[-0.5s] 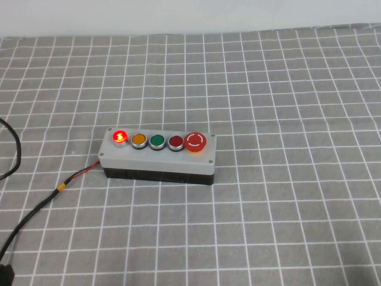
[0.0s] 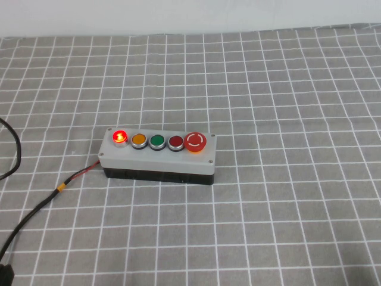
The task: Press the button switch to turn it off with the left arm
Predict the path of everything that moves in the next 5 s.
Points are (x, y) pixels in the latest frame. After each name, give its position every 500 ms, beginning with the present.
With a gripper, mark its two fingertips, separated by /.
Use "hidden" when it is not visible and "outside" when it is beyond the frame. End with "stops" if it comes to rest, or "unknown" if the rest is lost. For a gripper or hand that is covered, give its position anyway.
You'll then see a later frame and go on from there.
robot's left gripper: (4, 278)/(4, 278) (4, 278)/(4, 278) outside (21, 214)/(21, 214) (93, 135)/(93, 135) (127, 130)/(127, 130) (117, 128)/(117, 128) (123, 128)/(123, 128) (119, 129)/(119, 129) (123, 143)/(123, 143) (121, 141)/(121, 141)

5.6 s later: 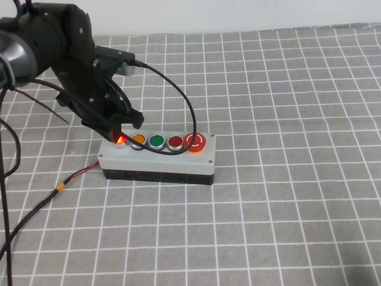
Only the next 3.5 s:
robot's left gripper: (117, 140)/(117, 140) (117, 103)/(117, 103) (61, 126)/(61, 126) (19, 183)/(19, 183) (22, 199)/(22, 199) outside outside (3, 277)/(3, 277)

